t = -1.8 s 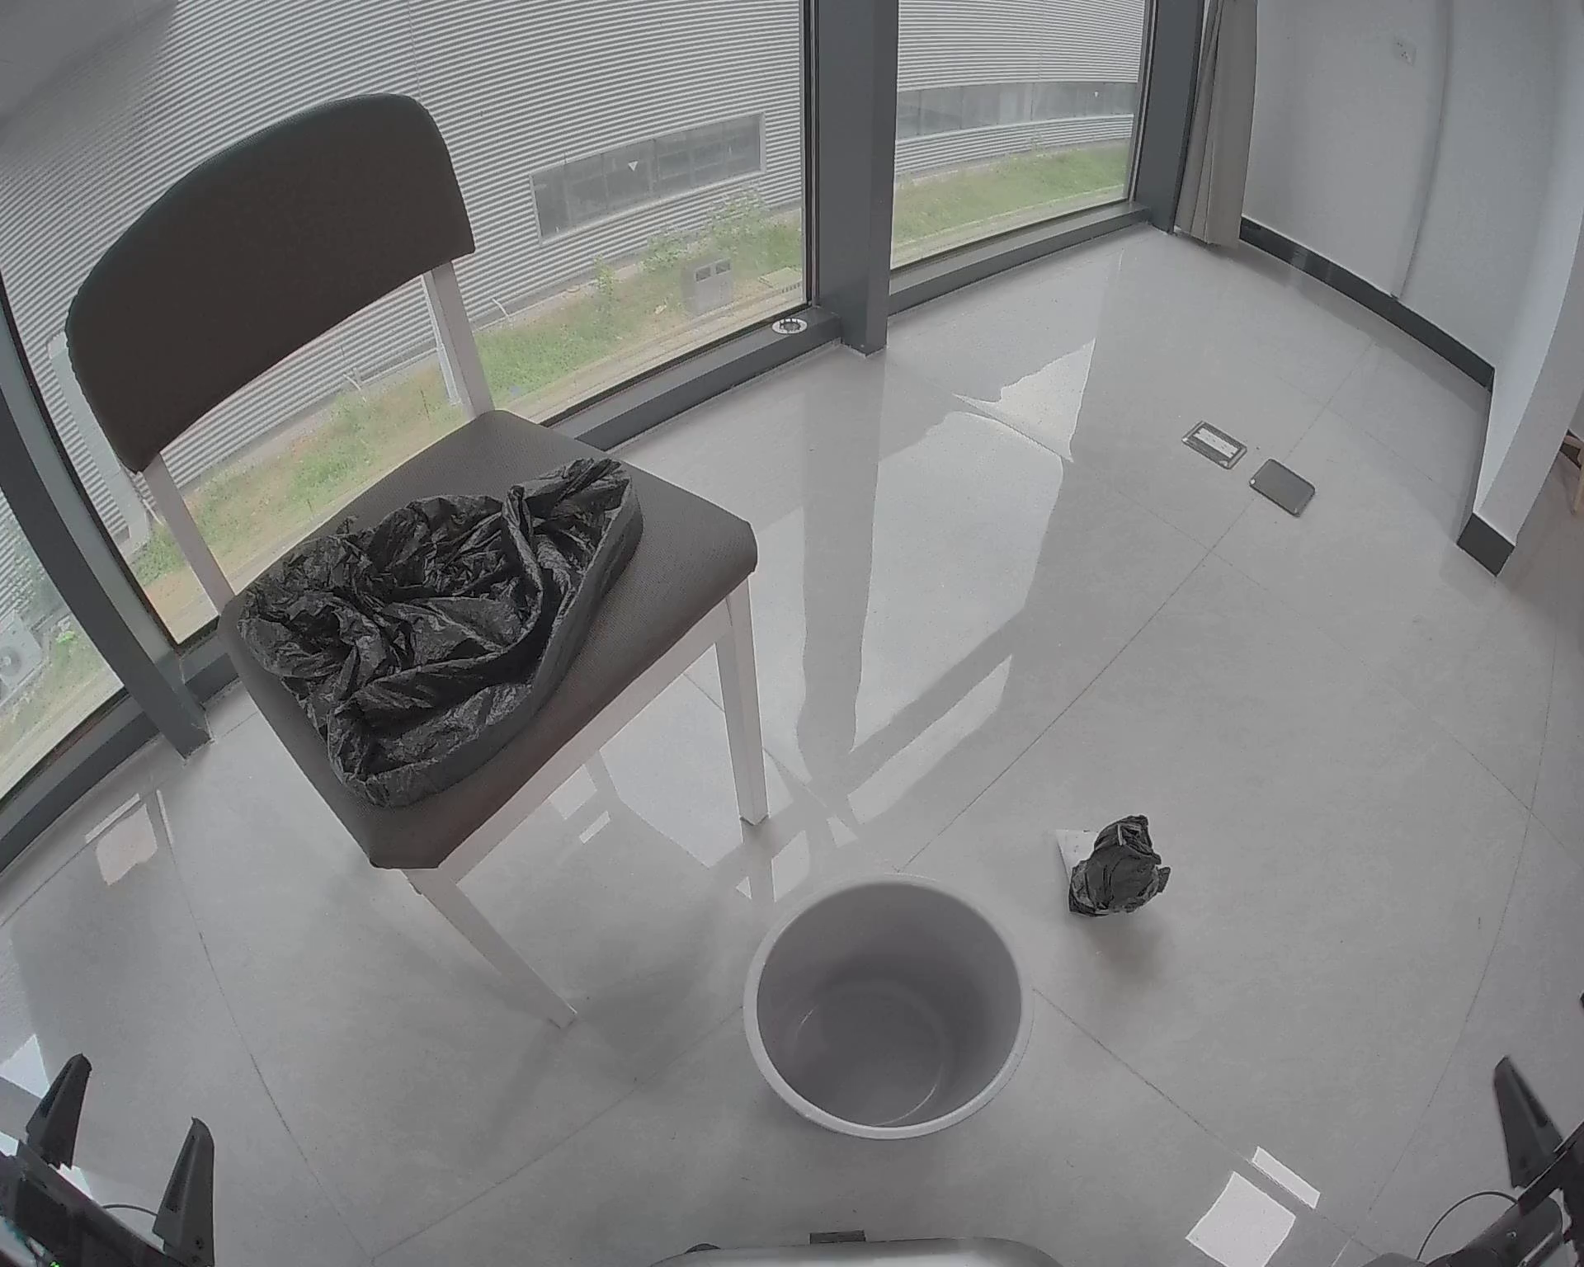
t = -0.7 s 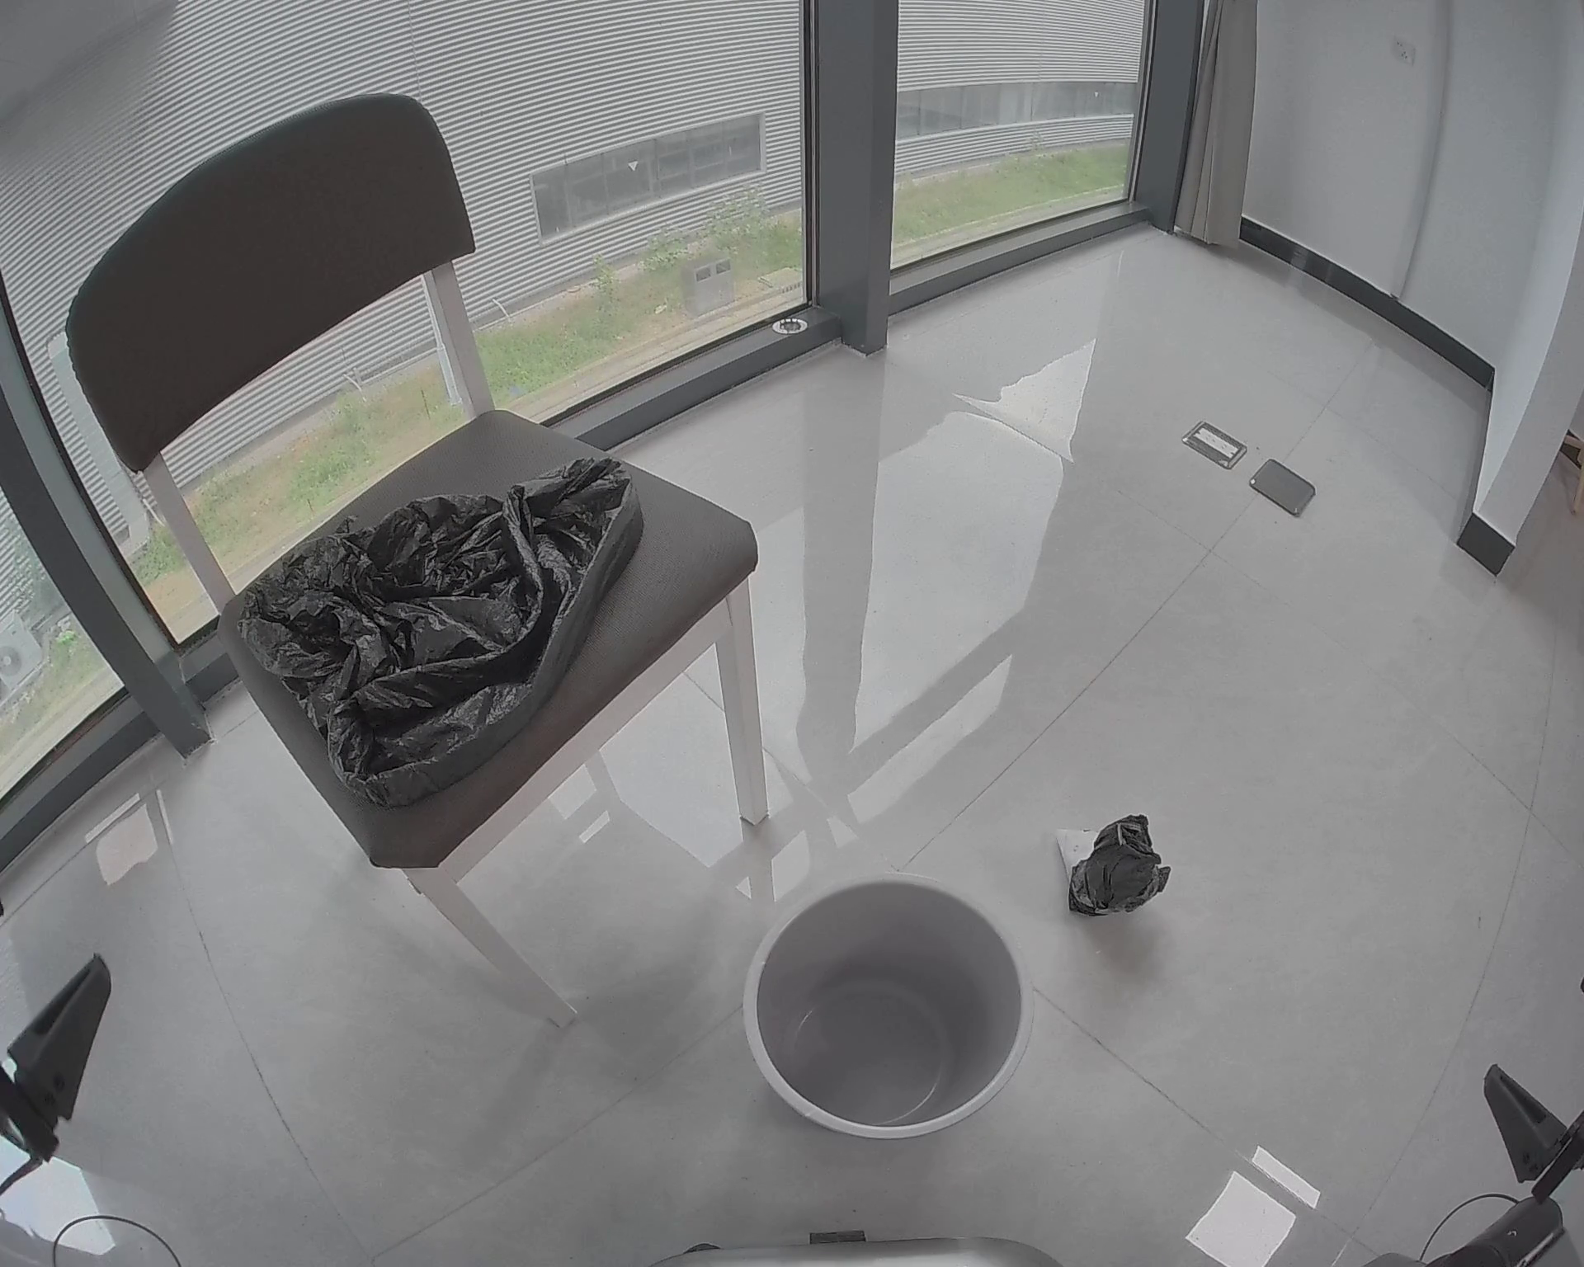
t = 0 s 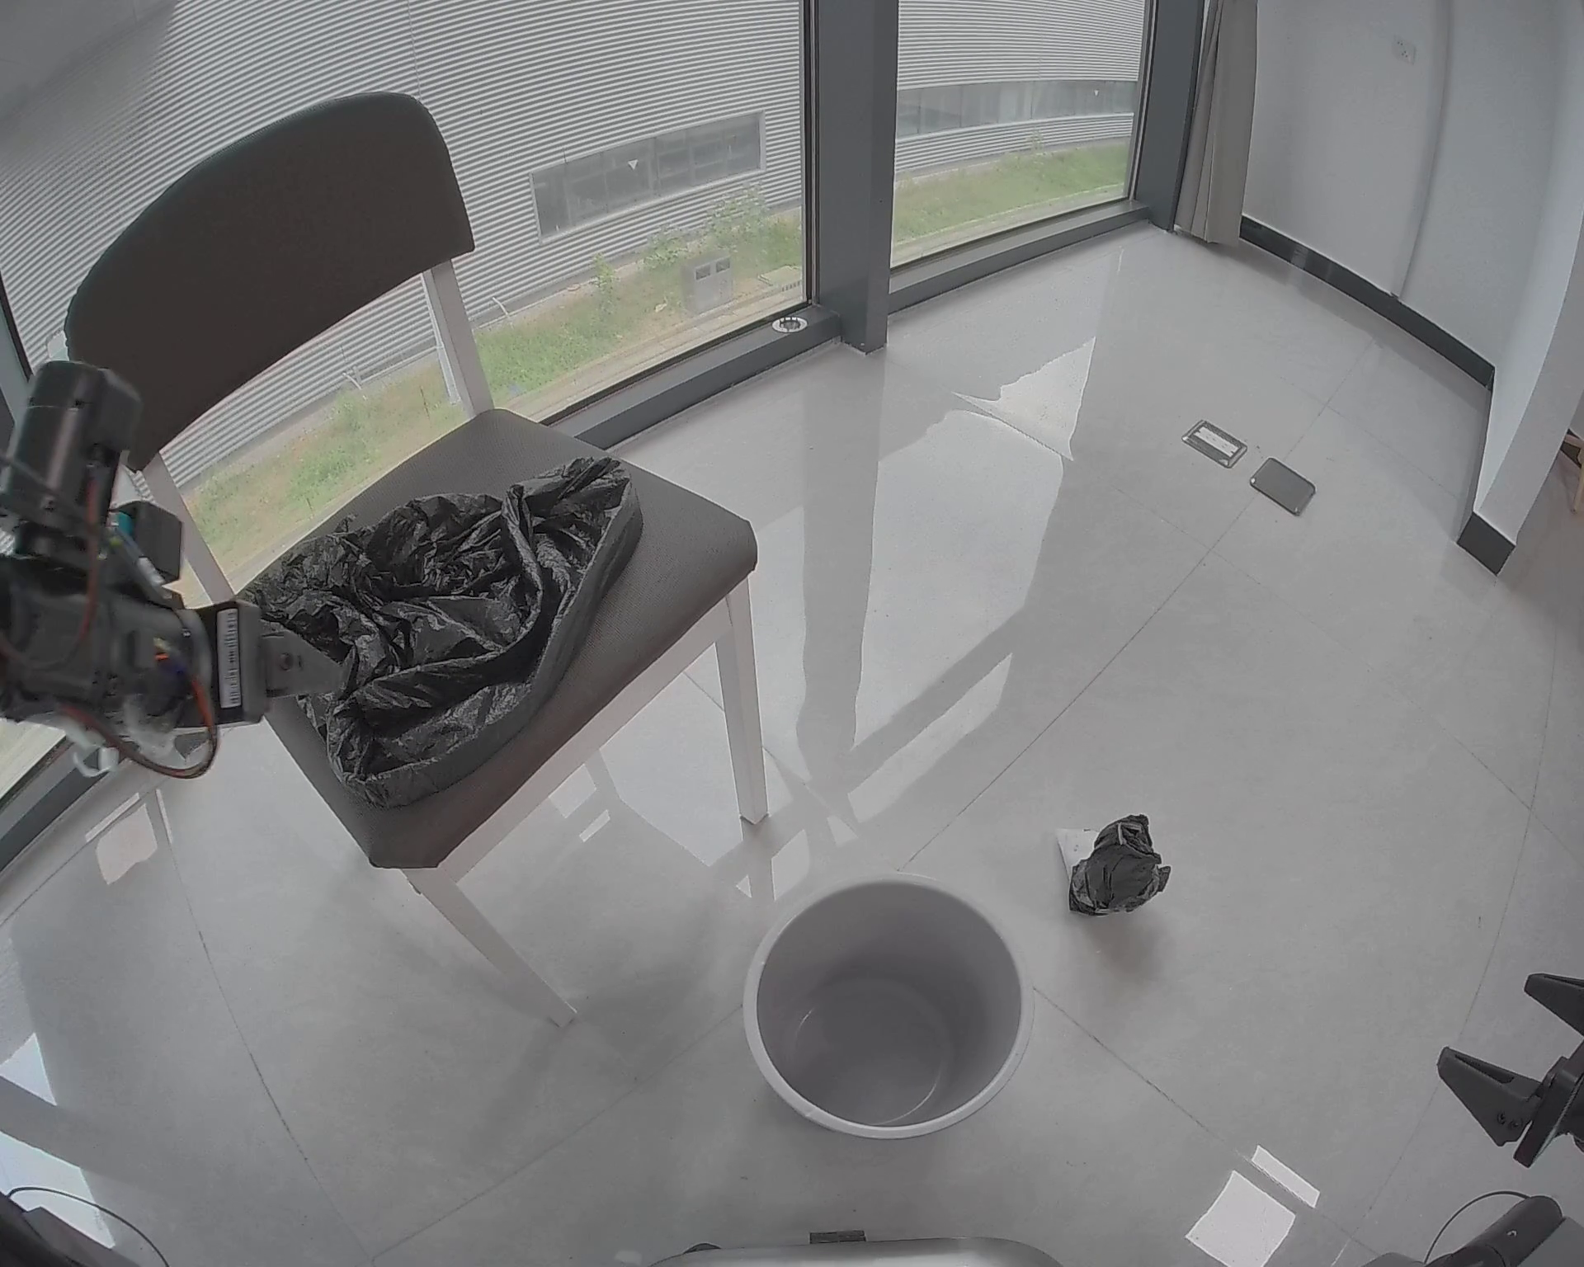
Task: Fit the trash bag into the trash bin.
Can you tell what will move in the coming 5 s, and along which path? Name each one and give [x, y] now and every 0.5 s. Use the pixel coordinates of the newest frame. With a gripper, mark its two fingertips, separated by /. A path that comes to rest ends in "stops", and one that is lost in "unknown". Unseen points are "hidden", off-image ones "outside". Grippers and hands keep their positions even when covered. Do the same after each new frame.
black plastic trash bag: [438, 626] [438, 626] [438, 626] [450, 626] [505, 586] [703, 723] [690, 650] [676, 578] [673, 523] [672, 523] [664, 554]
robot's left gripper: [200, 707]/[325, 692] [282, 754]/[406, 727] [278, 751]/[391, 714] [370, 737]/[376, 734] [443, 648]/[451, 646] [575, 568]/[585, 567] [598, 416]/[611, 413] [619, 283]/[631, 278] [657, 211]/[670, 206] [647, 209]/[660, 205] [636, 256]/[649, 253]
robot's right gripper: [1450, 1038]/[1530, 976] [1452, 1026]/[1531, 966] [1461, 1010]/[1539, 951] [1468, 999]/[1545, 940] [1498, 815]/[1567, 775] [1351, 681]/[1431, 651] [1183, 797]/[1277, 720] [1060, 843]/[1174, 751] [884, 835]/[1011, 746] [790, 800]/[914, 729] [829, 785]/[834, 782]

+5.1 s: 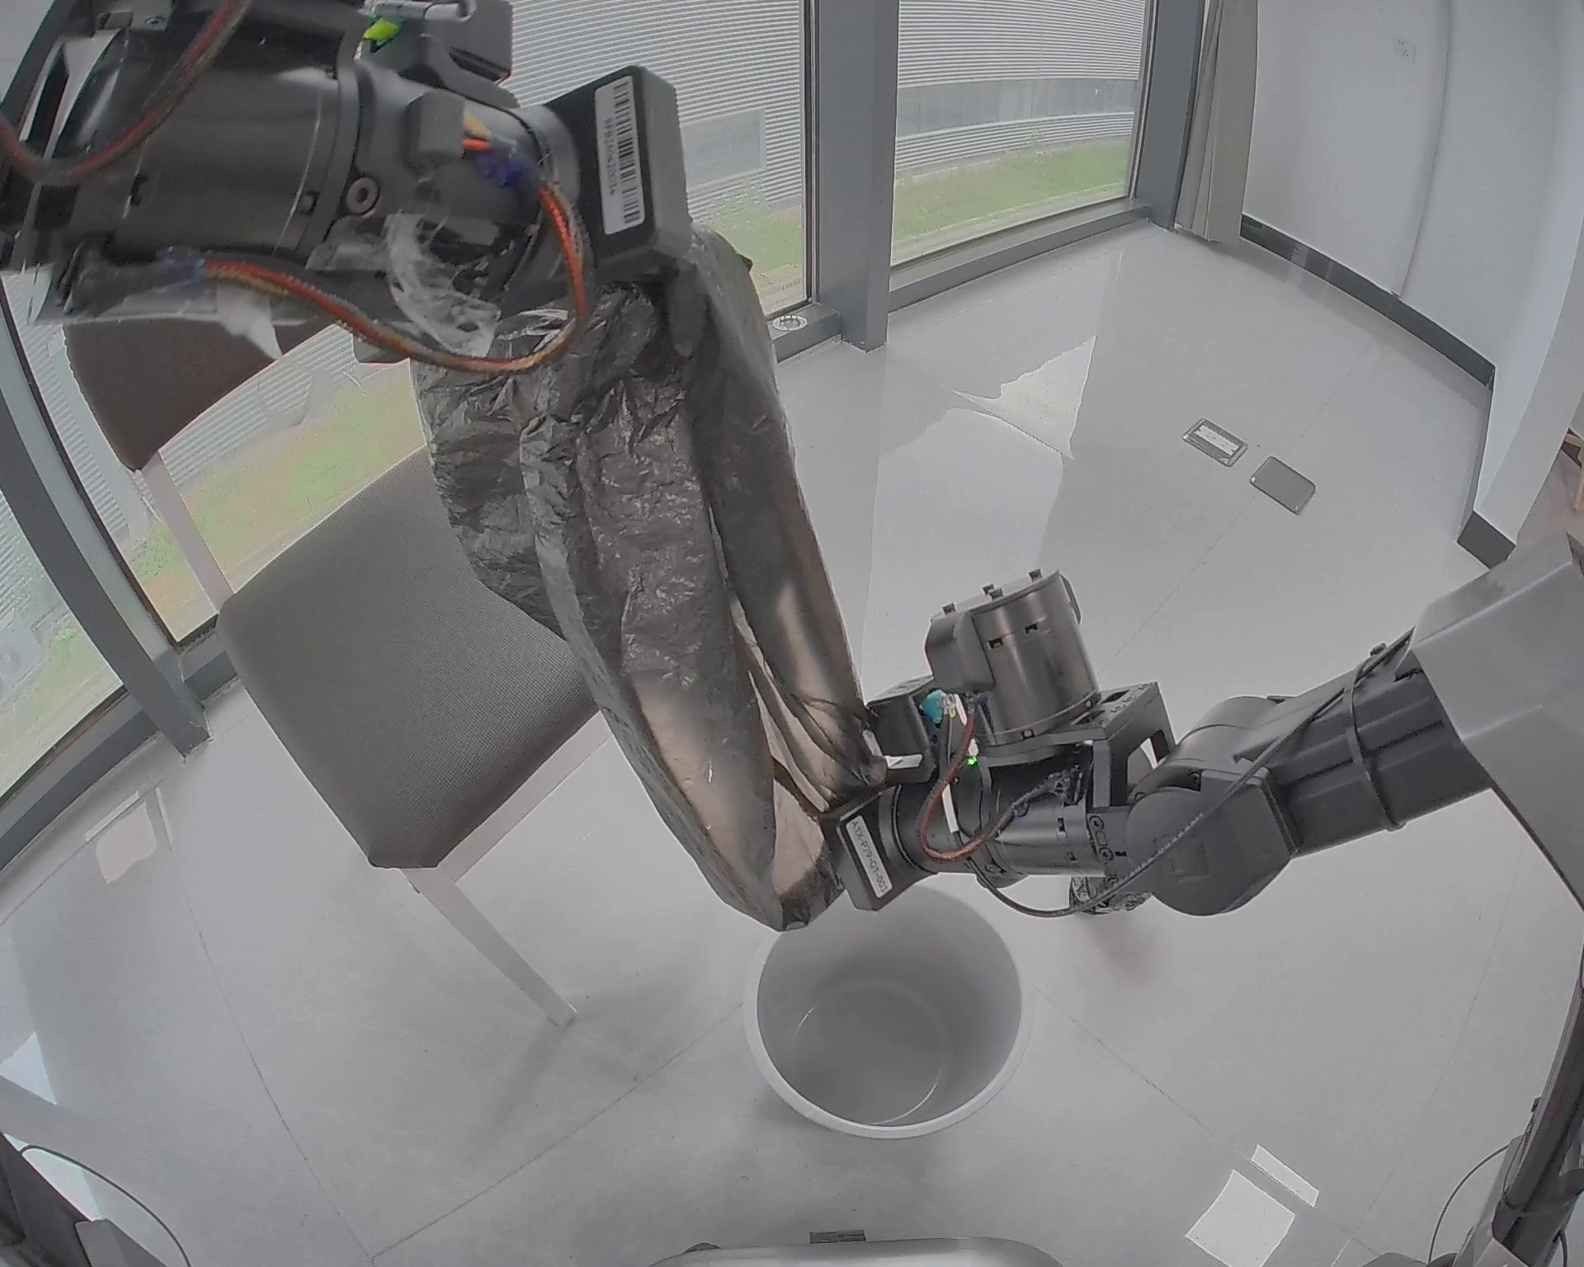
black plastic trash bag: [663, 559] [777, 708] [828, 858] [872, 982] [901, 1005] [946, 1023] [974, 1032] [972, 1025] [936, 1027] [931, 1022] [936, 1005]
robot's left gripper: [632, 266]/[645, 263] [660, 432]/[671, 430] [750, 772]/[760, 773] [785, 864]/[794, 865] [822, 867]/[830, 867] [861, 926]/[868, 926] [875, 975]/[883, 974] [816, 1003]/[824, 1001] [715, 1083]/[723, 1082] [700, 1045]/[707, 1044] [734, 970]/[741, 969]
robot's right gripper: [836, 800]/[841, 798] [996, 918]/[1001, 914] [1095, 973]/[1100, 969] [1068, 1009]/[1072, 1006] [1097, 1023]/[1101, 1020] [1148, 1026]/[1153, 1023] [1158, 987]/[1162, 984] [1176, 957]/[1180, 954] [1158, 904]/[1162, 901] [1139, 916]/[1143, 913] [1130, 924]/[1134, 922]

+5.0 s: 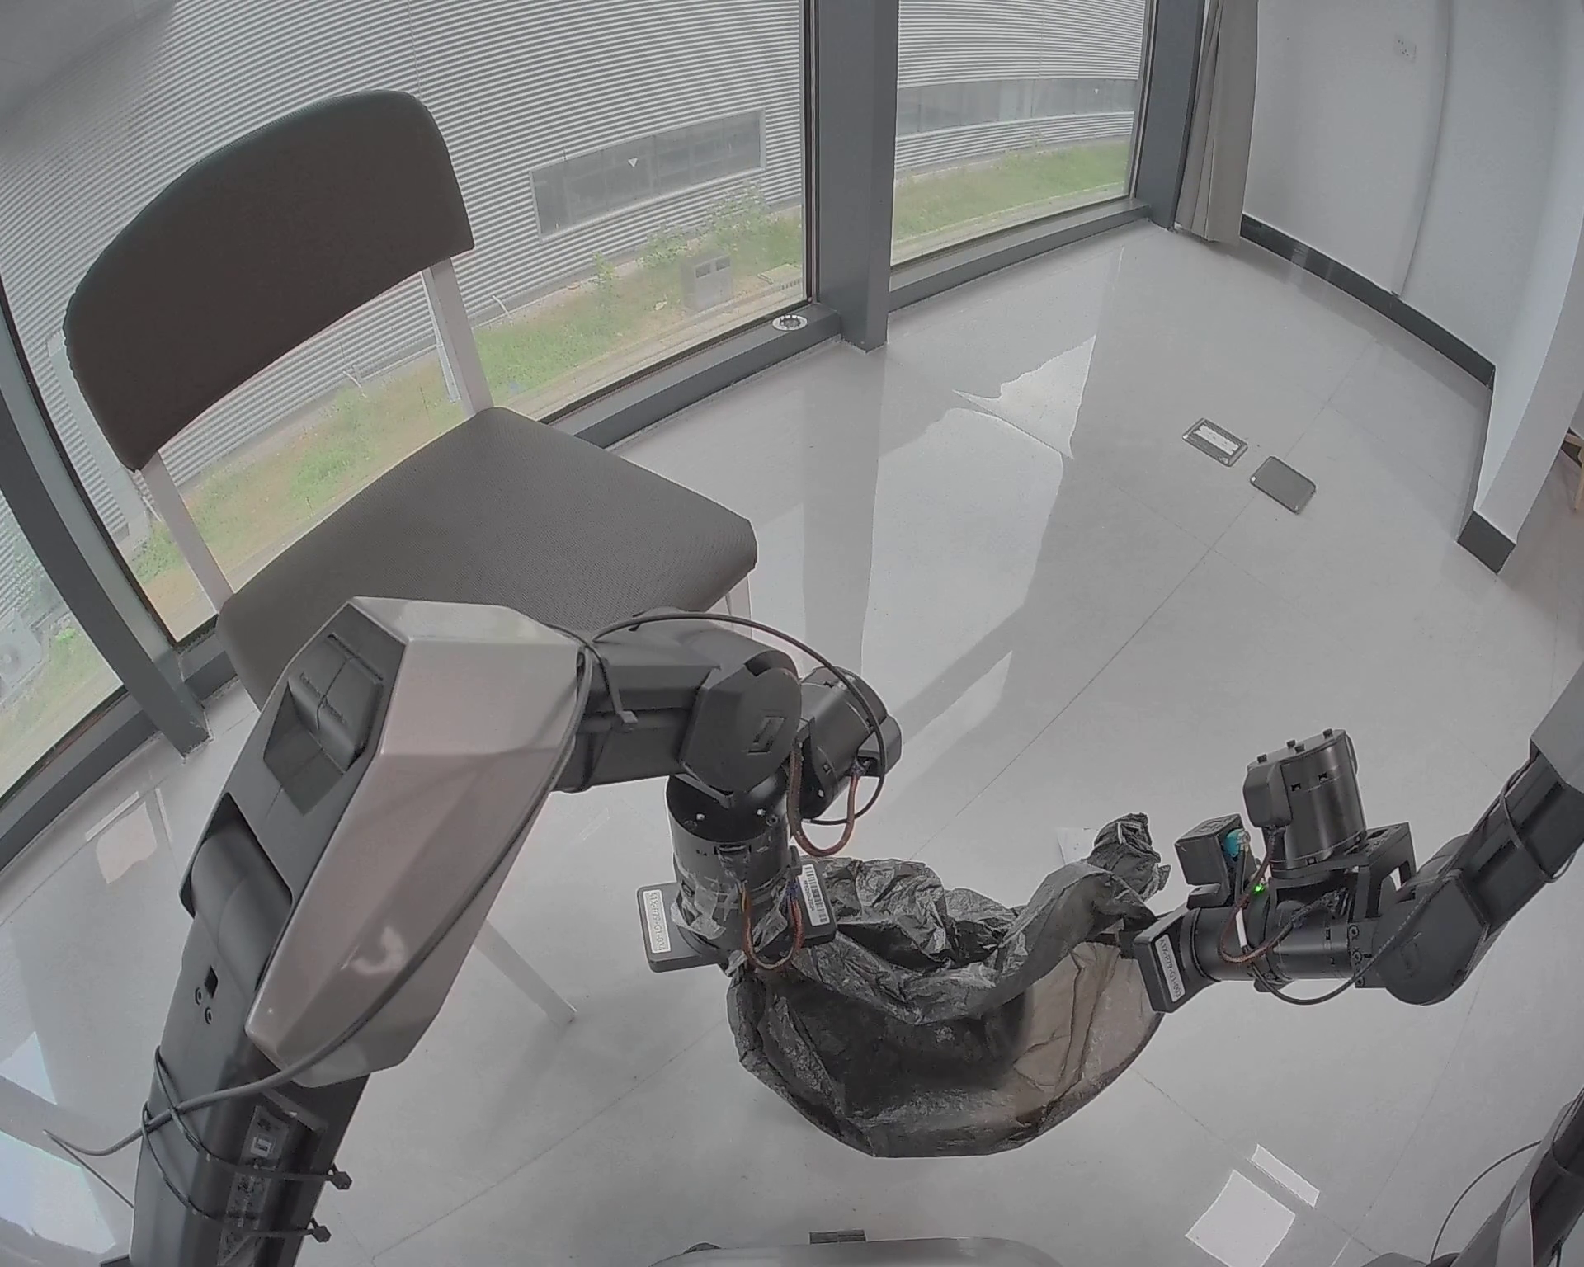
black plastic trash bag: [936, 1005] [900, 1026] [929, 1060] [947, 1061] [930, 1035] [907, 1016] [909, 1010] [912, 995] [905, 1007] stops
robot's left gripper: [734, 970]/[741, 969] [696, 1022]/[704, 1022] [700, 1045]/[708, 1045] [750, 1077]/[758, 1076] [704, 1049]/[711, 1048] [679, 1028]/[687, 1027] [689, 1016]/[696, 1015] [693, 1019]/[700, 1018] [696, 1032]/[703, 1031] [690, 1014]/[704, 1011] [616, 1001]/[752, 989]
robot's right gripper: [1130, 924]/[1134, 922] [1114, 906]/[1118, 904] [1132, 1037]/[1136, 1034] [1217, 1052]/[1221, 1049] [1159, 981]/[1163, 978] [1104, 914]/[1109, 912] [1128, 903]/[1132, 901] [1123, 897]/[1127, 895] [1113, 918]/[1133, 908] [1103, 921]/[1194, 874] [1107, 890]/[1199, 834]

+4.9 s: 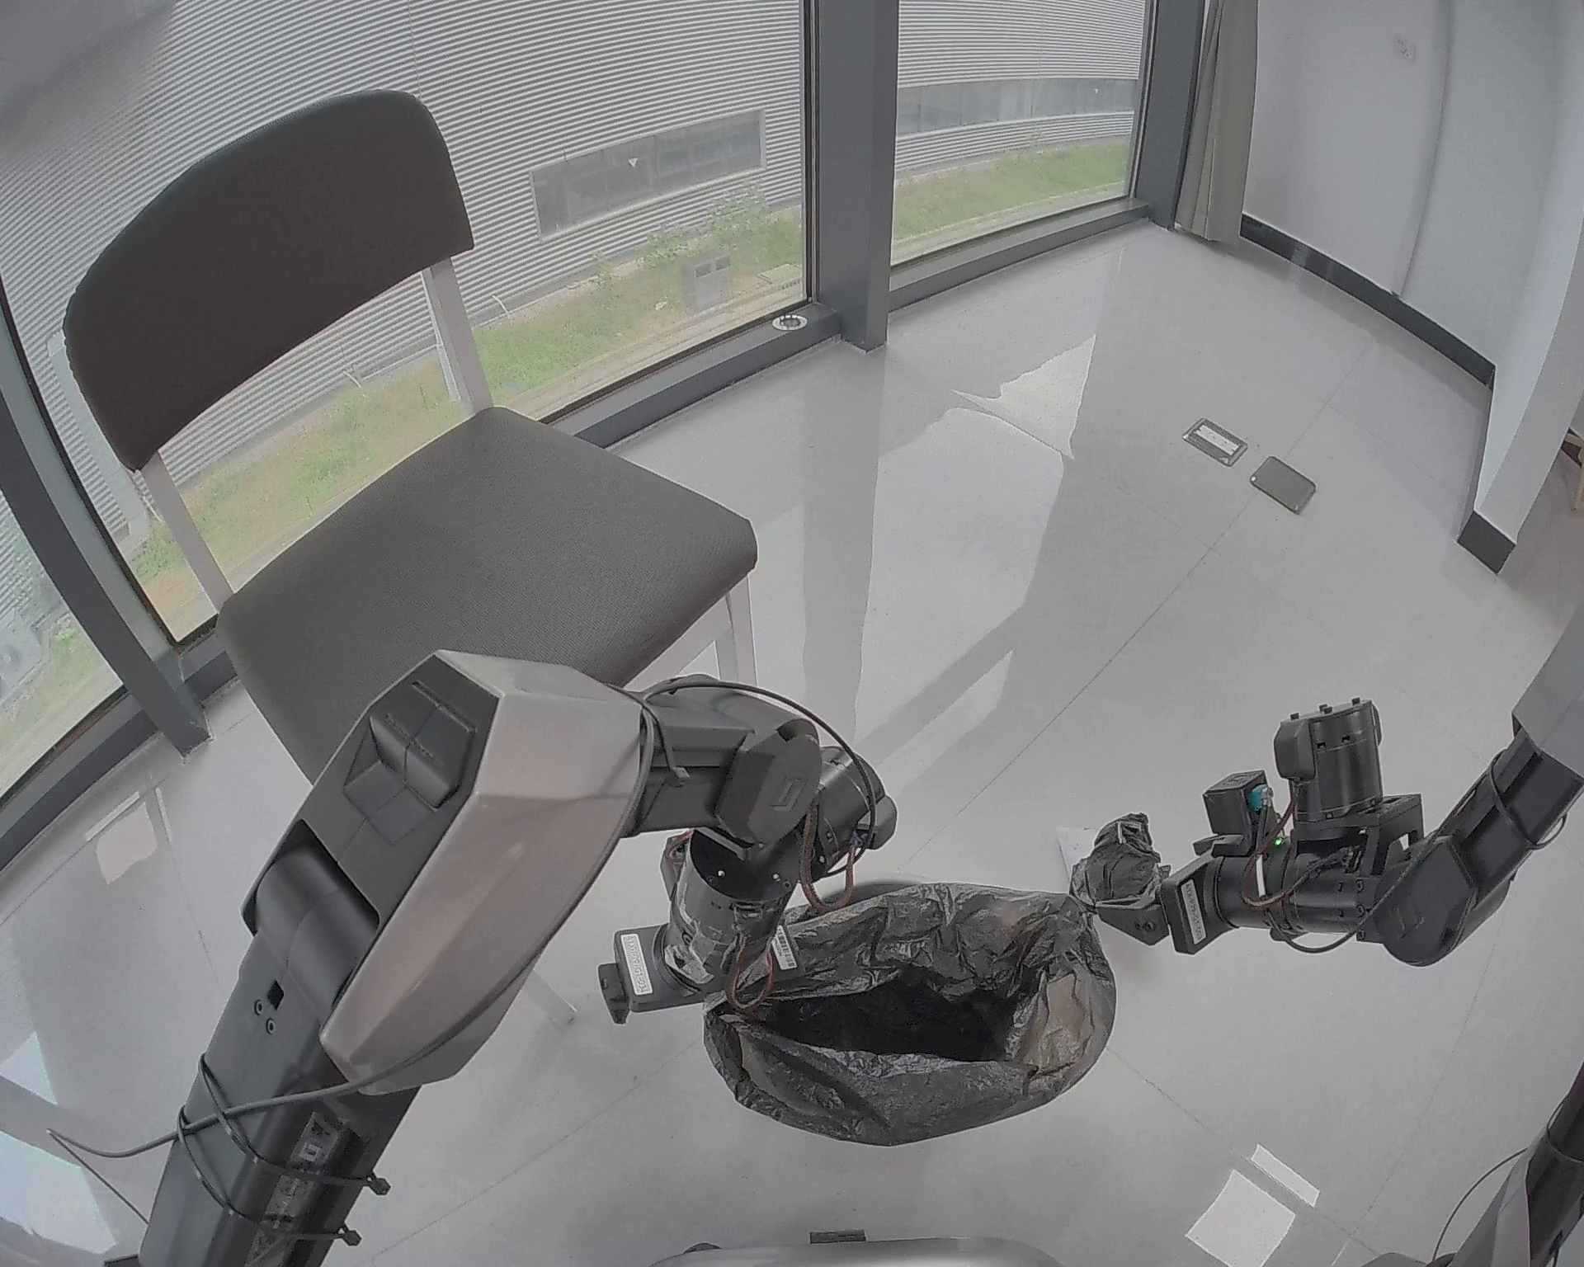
black plastic trash bag: [908, 1012] [908, 1012] [908, 1012] [908, 1012] [908, 1012] [908, 1012] [909, 1011] [910, 1007] [918, 973] [907, 959] [902, 963]
robot's left gripper: [620, 1012]/[753, 994] [654, 959]/[807, 1007] [554, 1053]/[736, 1165] [729, 747]/[969, 815] [726, 586]/[962, 596] [647, 569]/[847, 560] [603, 558]/[790, 542] [607, 558]/[792, 541] [610, 548]/[795, 528] [596, 535]/[784, 508] [591, 530]/[778, 496]
robot's right gripper: [1111, 893]/[1203, 841] [1106, 948]/[1199, 876] [1147, 1059]/[1238, 964] [1154, 1065]/[1245, 967] [1103, 953]/[1198, 863] [960, 863]/[1040, 774] [895, 918]/[971, 836] [925, 888]/[936, 876] [929, 797]/[933, 794] [913, 752]/[917, 748] [885, 788]/[951, 730]

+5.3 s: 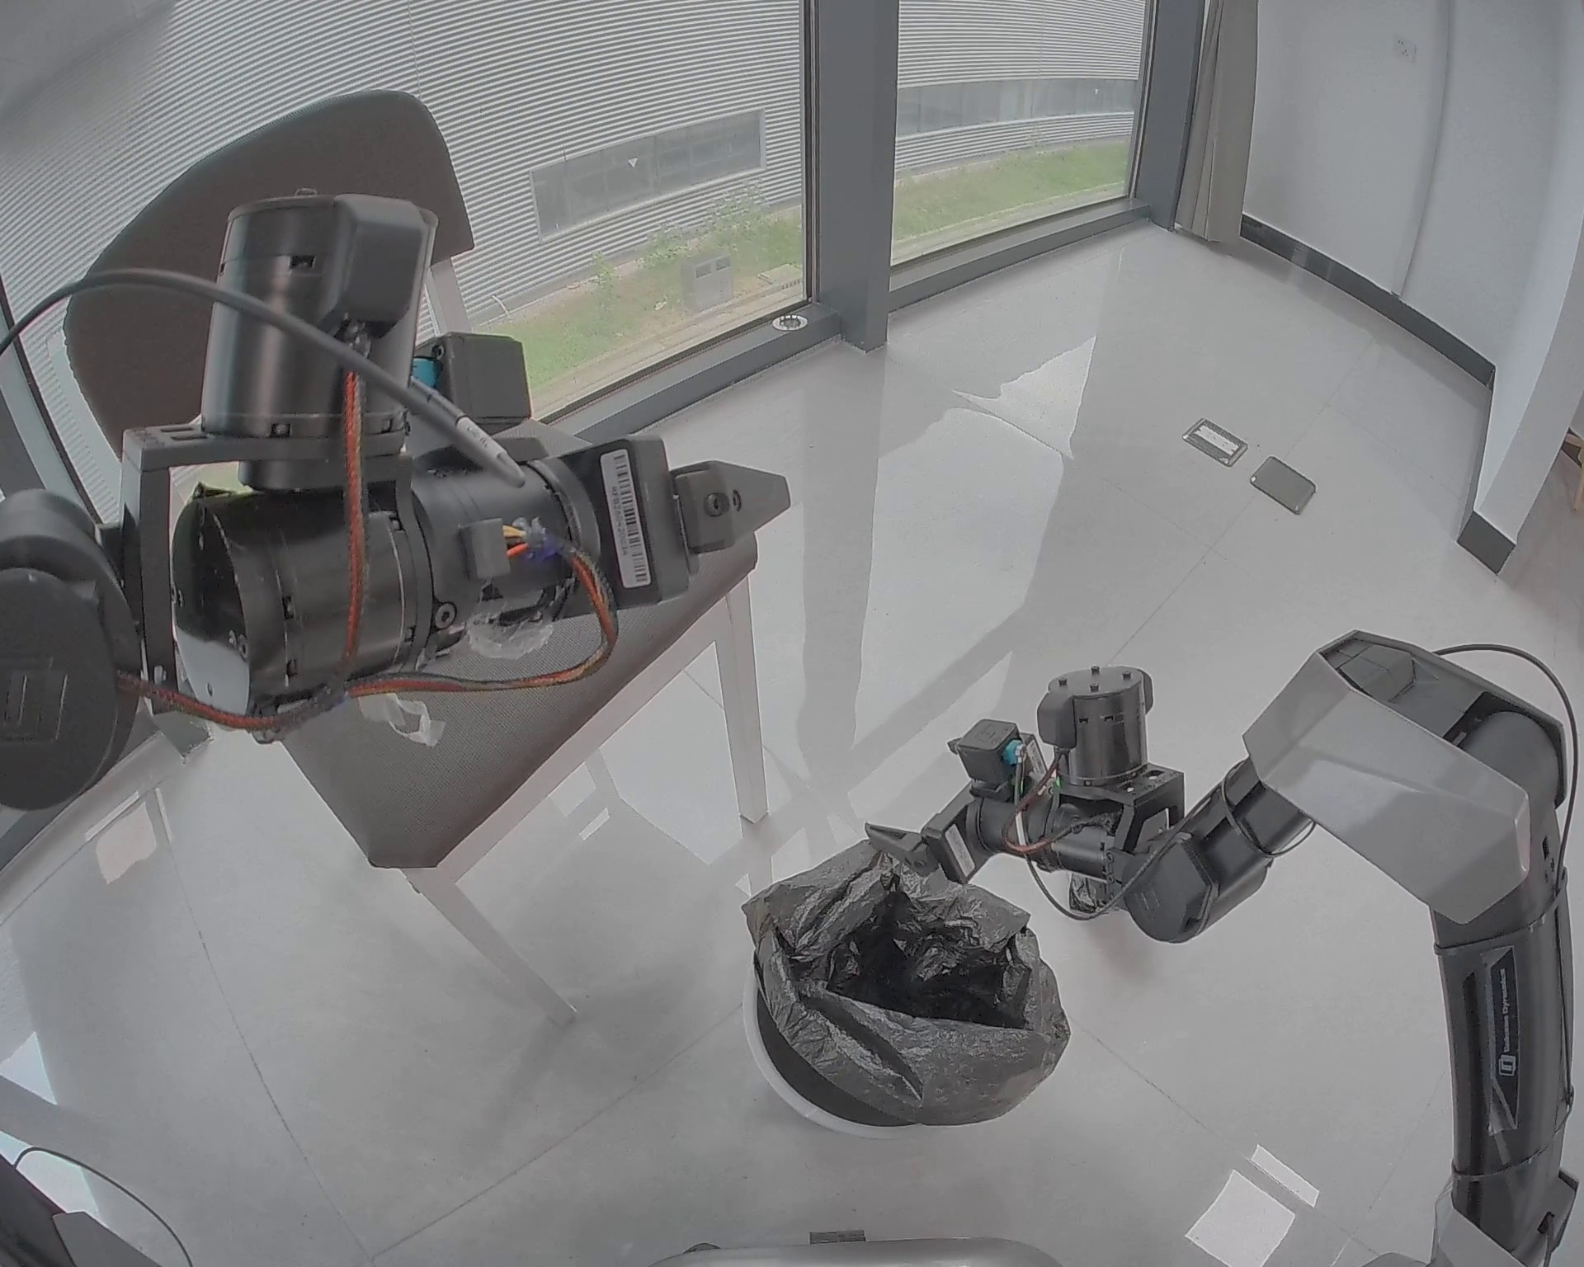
black plastic trash bag: [903, 982] [903, 982] [903, 982] [901, 975] [894, 992] [878, 1005] stops
robot's left gripper: [584, 536]/[770, 502] [579, 536]/[764, 501] [588, 532]/[773, 496] [598, 533]/[782, 499] [599, 534]/[783, 499] [592, 530]/[776, 493] [591, 529]/[775, 492] [602, 543]/[786, 509] [599, 553]/[781, 520] [585, 582]/[760, 554] [540, 612]/[705, 584]
robot's right gripper: [883, 812]/[963, 739] [847, 1019]/[918, 925] [848, 1048]/[917, 957] [872, 1010]/[884, 994] [823, 1029]/[826, 1025] [764, 1046]/[767, 1042] [736, 1077]/[793, 999] [871, 953]/[952, 879] [1060, 796]/[1144, 758] [1101, 789]/[1185, 762] [1087, 801]/[1167, 779]

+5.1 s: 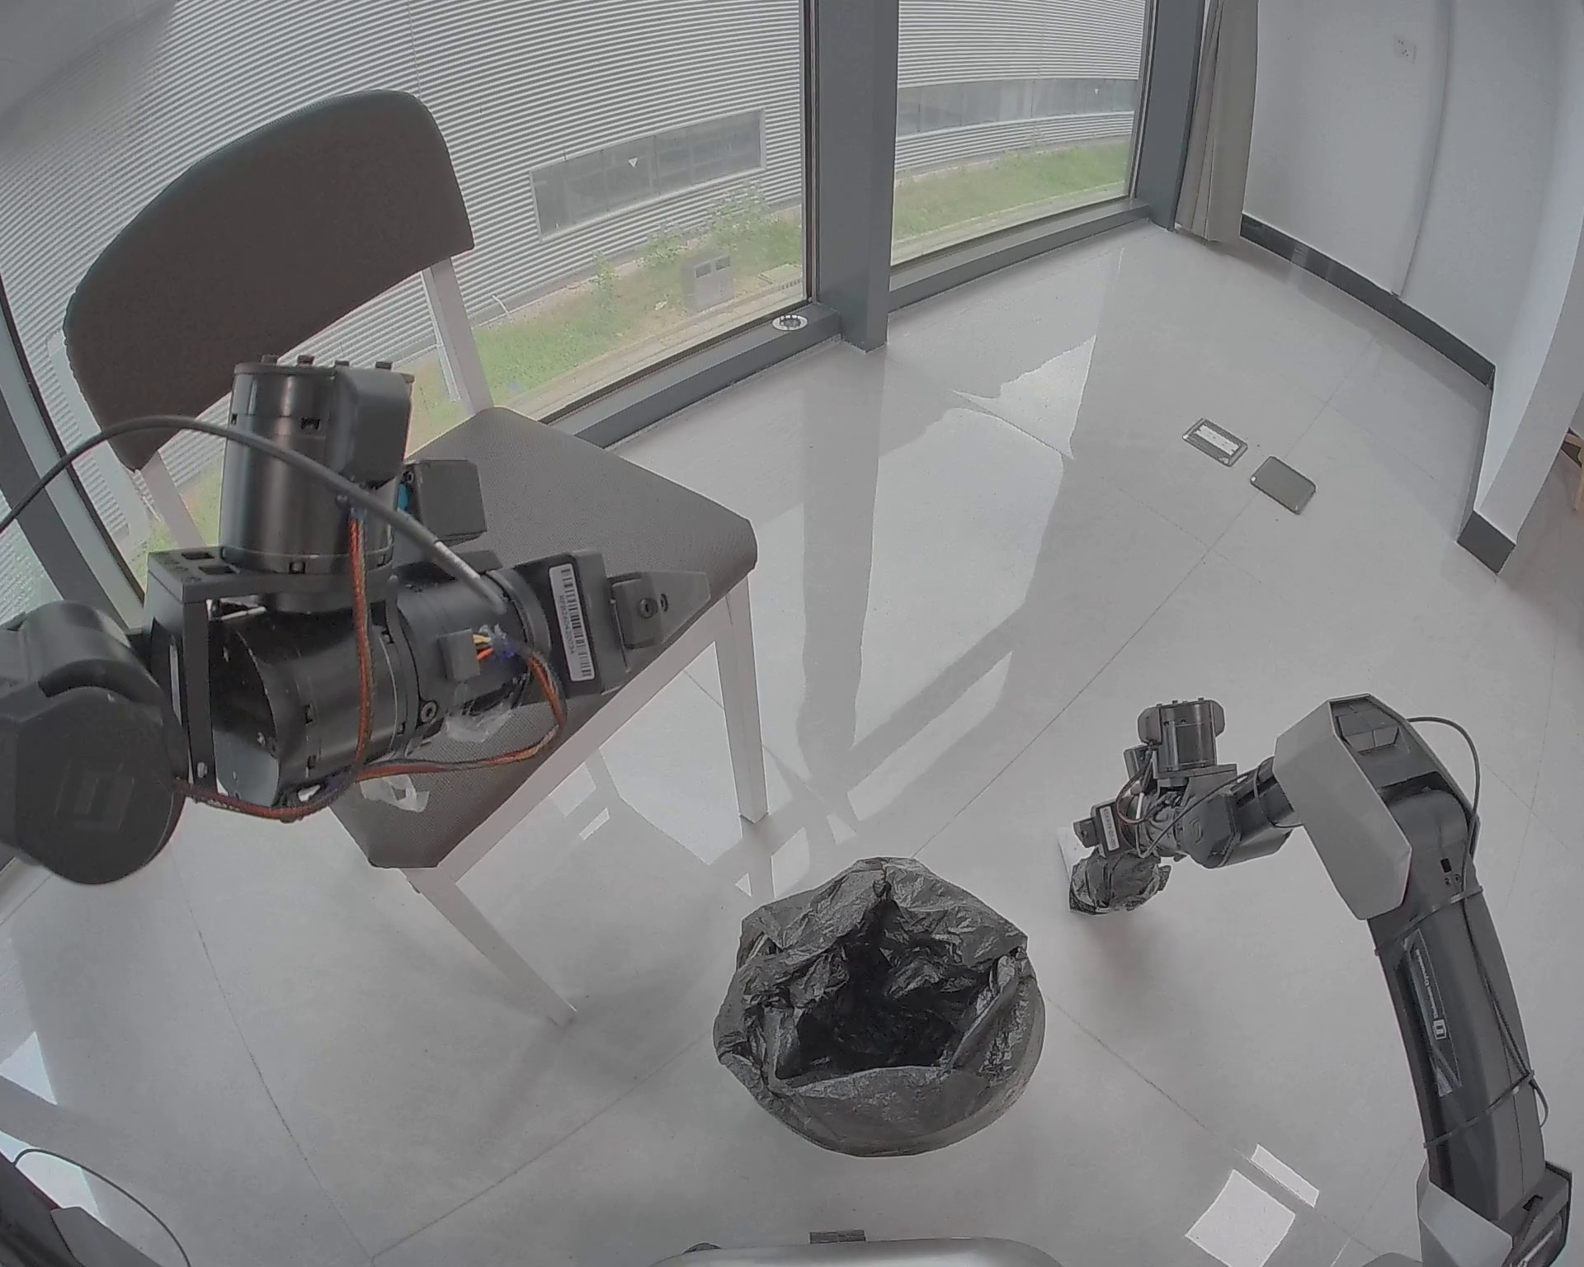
crumpled black and white trash wad: [1114, 866] [1114, 866] [1113, 842] [1123, 758] [1075, 746] [961, 900] [913, 1000] [898, 1042] [894, 1023] [890, 992] [903, 1012]
robot's left gripper: [529, 623]/[692, 597] [480, 640]/[639, 614] [461, 648]/[618, 621] [501, 672]/[659, 659] [573, 726]/[729, 727] [583, 687]/[739, 683] [543, 631]/[699, 616] [515, 602]/[671, 580] [503, 604]/[657, 580] [467, 620]/[619, 594] [462, 614]/[613, 587]
robot's right gripper: [1091, 815]/[1170, 793] [1090, 835]/[1166, 814] [1122, 831]/[1126, 830] [1154, 714]/[1158, 713] [1113, 689]/[1118, 687] [976, 881]/[982, 876] [931, 963]/[936, 959] [930, 1033]/[935, 1028] [908, 970]/[912, 966] [914, 963]/[919, 959] [925, 979]/[930, 975]

